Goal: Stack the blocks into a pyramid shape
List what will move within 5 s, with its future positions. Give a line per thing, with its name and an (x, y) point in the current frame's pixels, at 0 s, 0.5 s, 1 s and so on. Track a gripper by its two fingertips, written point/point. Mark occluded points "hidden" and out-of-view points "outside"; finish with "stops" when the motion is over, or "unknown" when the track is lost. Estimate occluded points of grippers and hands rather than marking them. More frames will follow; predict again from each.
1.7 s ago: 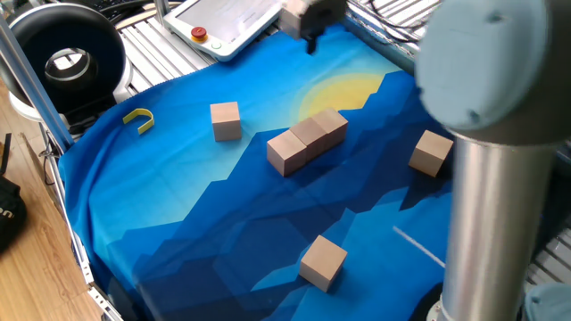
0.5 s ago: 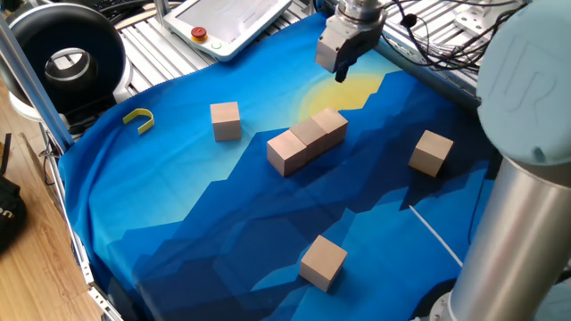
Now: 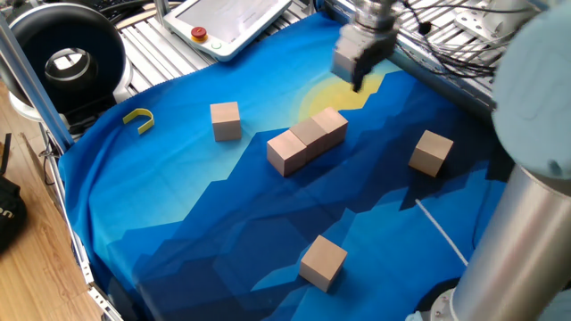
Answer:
wooden cube: (431, 153) (431, 153) (431, 153) (431, 153) (431, 153) (431, 153) (430, 155) (429, 155) (426, 149) (421, 141) (412, 132)
gripper: (355, 88)/(357, 87) (385, 108)/(396, 99) (399, 122)/(413, 108) (401, 135)/(419, 117) (410, 151)/(427, 133) (423, 156)/(435, 140) (423, 154)/(436, 139) (425, 151)/(435, 141) (429, 146)/(432, 143) (427, 144)/(429, 142) (415, 124)/(417, 123)

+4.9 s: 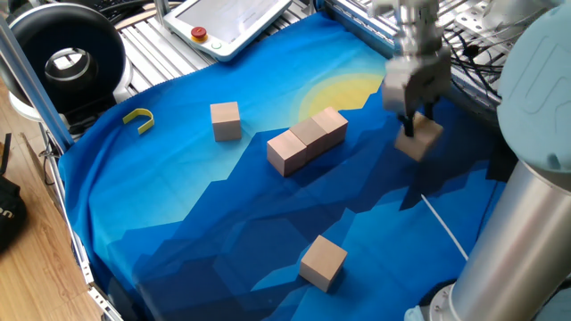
wooden cube: (418, 136) (387, 115) (355, 94) (352, 85) (358, 76) (360, 69) (343, 75) (325, 86) (322, 97) (323, 100) (321, 103)
gripper: (420, 131)/(422, 130) (388, 94)/(390, 93) (356, 80)/(359, 80) (356, 79)/(358, 78) (364, 67)/(366, 66) (363, 61)/(365, 60) (344, 64)/(347, 63) (325, 76)/(327, 75) (321, 88)/(324, 87) (324, 92)/(327, 91) (320, 93)/(323, 92)

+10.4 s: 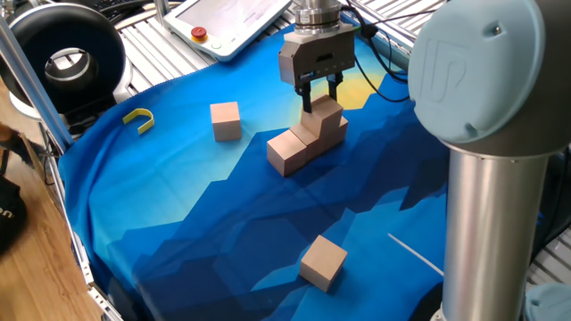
gripper: (319, 106)/(322, 105) (318, 107)/(320, 106) (318, 106)/(321, 106) (315, 108)/(323, 106) (316, 109)/(324, 106) (312, 110)/(329, 104) (311, 109)/(328, 104) (307, 109)/(328, 103) stops

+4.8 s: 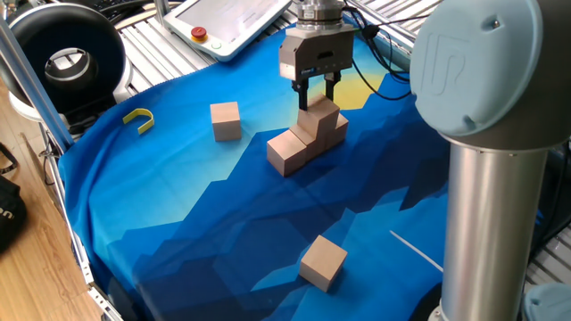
gripper: (304, 107)/(329, 101) (308, 103)/(333, 96) (313, 89)/(338, 83) (327, 58)/(329, 57) (325, 46)/(328, 44) (313, 60)/(316, 59) (312, 68)/(315, 67) (326, 64)/(328, 62) (326, 66)/(328, 64) (289, 109)/(291, 106) (278, 181)/(281, 179)

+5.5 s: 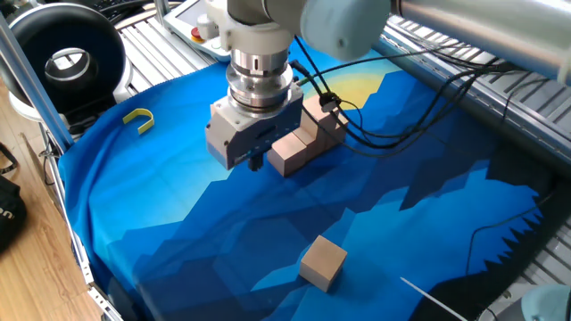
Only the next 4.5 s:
gripper: (255, 166)/(259, 164) (255, 160)/(259, 158) (285, 173)/(288, 171) (290, 174)/(294, 172) (286, 175)/(289, 173) (301, 170)/(304, 168) (319, 177)/(323, 175) (319, 213)/(322, 210) (298, 238)/(317, 225) (282, 256)/(326, 219)

